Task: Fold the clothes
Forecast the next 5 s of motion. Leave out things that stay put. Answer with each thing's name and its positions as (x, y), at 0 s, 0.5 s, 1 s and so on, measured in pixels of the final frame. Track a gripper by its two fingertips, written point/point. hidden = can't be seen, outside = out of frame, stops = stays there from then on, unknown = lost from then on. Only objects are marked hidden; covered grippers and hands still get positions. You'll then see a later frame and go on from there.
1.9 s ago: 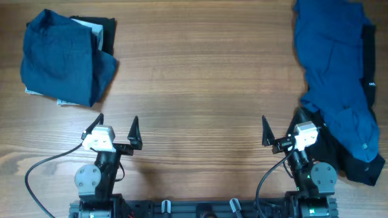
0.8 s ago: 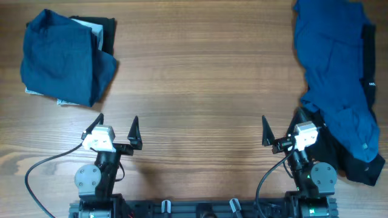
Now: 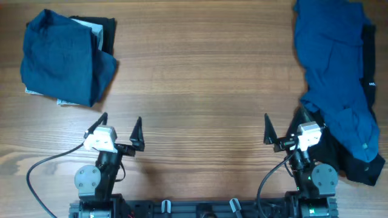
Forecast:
blue polo shirt: (336, 72) (336, 72) (336, 72) (336, 72) (336, 72) (336, 72) (334, 67) (313, 54) (252, 53) (200, 59) (197, 58)
robot's left gripper: (108, 113)/(139, 117) (117, 101)/(148, 115) (120, 64)/(147, 64) (135, 73)/(156, 68) (160, 67)/(182, 68) (168, 65)/(191, 68) (168, 65)/(191, 68) (168, 60)/(191, 64) (139, 45)/(166, 52) (97, 58)/(126, 56) (84, 61)/(114, 57)
robot's right gripper: (267, 114)/(300, 107) (274, 100)/(310, 91) (263, 47)/(295, 38) (246, 70)/(270, 68) (305, 76)/(329, 90) (315, 98)/(326, 105) (323, 86)/(324, 86) (307, 34)/(308, 34) (227, 25)/(227, 25) (168, 22)/(169, 22) (140, 2)/(142, 2)

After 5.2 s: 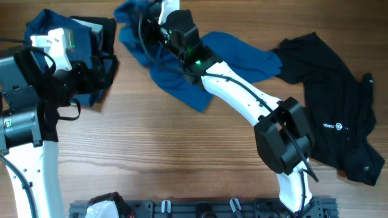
blue polo shirt: (195, 57) (195, 55) (195, 55) (195, 55) (195, 55) (195, 55) (192, 53) (186, 48) stops
robot's left gripper: (85, 62)/(114, 57) (143, 64)/(171, 70) (186, 77)/(210, 87) (200, 91)/(225, 101) (192, 89)/(217, 98) (202, 92)/(206, 93) (184, 68)/(184, 68) (136, 48)/(136, 48) (132, 48)/(132, 48) (120, 46)/(120, 46) (119, 46)/(119, 46)
robot's right gripper: (129, 13)/(153, 9) (227, 2)/(259, 5) (280, 27)/(310, 36) (276, 45)/(302, 54) (276, 40)/(303, 49) (277, 39)/(302, 47) (276, 42)/(301, 50) (273, 54)/(295, 62) (264, 64)/(281, 70) (263, 63)/(273, 68) (270, 61)/(270, 61)

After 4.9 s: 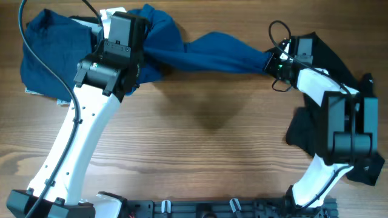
blue polo shirt: (181, 48) (194, 49) (196, 59) (188, 62) stops
robot's left gripper: (119, 46)/(119, 46) (113, 32)/(113, 32) (107, 33)/(108, 33) (107, 33)/(108, 33) (108, 33)/(108, 33) (108, 33)/(108, 33) (108, 33)/(108, 33) (108, 33)/(108, 33) (108, 33)/(108, 33) (109, 33)/(109, 33) (109, 29)/(109, 29)
robot's right gripper: (267, 65)/(268, 65) (296, 35)/(297, 35) (285, 39)/(301, 45) (290, 67)/(293, 69) (279, 76)/(279, 76) (320, 78)/(320, 78) (303, 41)/(322, 56) (261, 44)/(278, 52) (254, 67)/(266, 72) (245, 72)/(254, 73) (251, 71)/(251, 71)

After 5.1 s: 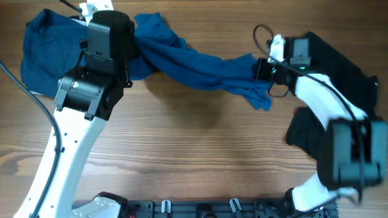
blue polo shirt: (189, 61) (179, 65) (170, 111) (190, 116) (209, 88) (207, 87) (207, 91) (206, 93) (205, 97) (203, 105) (203, 108)
robot's left gripper: (108, 29)/(108, 29) (44, 39)/(44, 39) outside outside outside outside (127, 2)/(127, 2) (131, 14)/(131, 14) (121, 26)/(122, 26) (120, 45)/(120, 45) (124, 61)/(124, 61)
robot's right gripper: (254, 64)/(254, 64) (326, 35)/(326, 35) (380, 52)/(380, 52) (382, 37)/(383, 37) (329, 18)/(329, 18) (299, 21)/(299, 21) (283, 27)/(283, 27) (289, 24)/(290, 24) (290, 47)/(290, 47) (290, 61)/(290, 61) (292, 71)/(293, 71)

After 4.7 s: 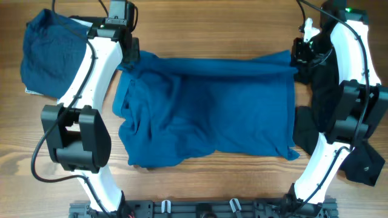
robot's left gripper: (122, 55)/(122, 55) (123, 62)/(128, 63) (112, 63)/(139, 63) (108, 64)/(141, 55) (122, 98)/(154, 84) (132, 139)/(159, 120) (134, 165)/(152, 146) (145, 165)/(151, 159) (150, 153)/(150, 153) (146, 106)/(146, 106) (136, 120)/(147, 113)
robot's right gripper: (290, 66)/(290, 66) (290, 79)/(291, 79) (287, 72)/(304, 77) (302, 51)/(327, 62) (301, 91)/(328, 105) (275, 124)/(296, 136) (259, 138)/(281, 150) (260, 137)/(283, 149) stops

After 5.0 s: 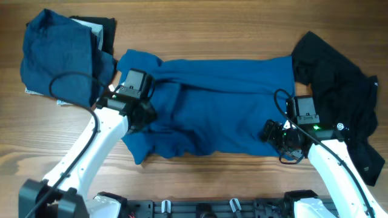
blue polo shirt: (204, 107) (204, 107) (205, 106) (207, 103) (209, 101) stops
robot's left gripper: (136, 120)/(147, 113) (143, 143)/(162, 133) (151, 147)/(152, 146) (150, 108)/(150, 108) (130, 106)/(157, 95) (119, 115)/(149, 101) (133, 147)/(161, 135) (140, 143)/(167, 133) (146, 129)/(161, 124) (156, 124)/(156, 124) (144, 114)/(144, 114)

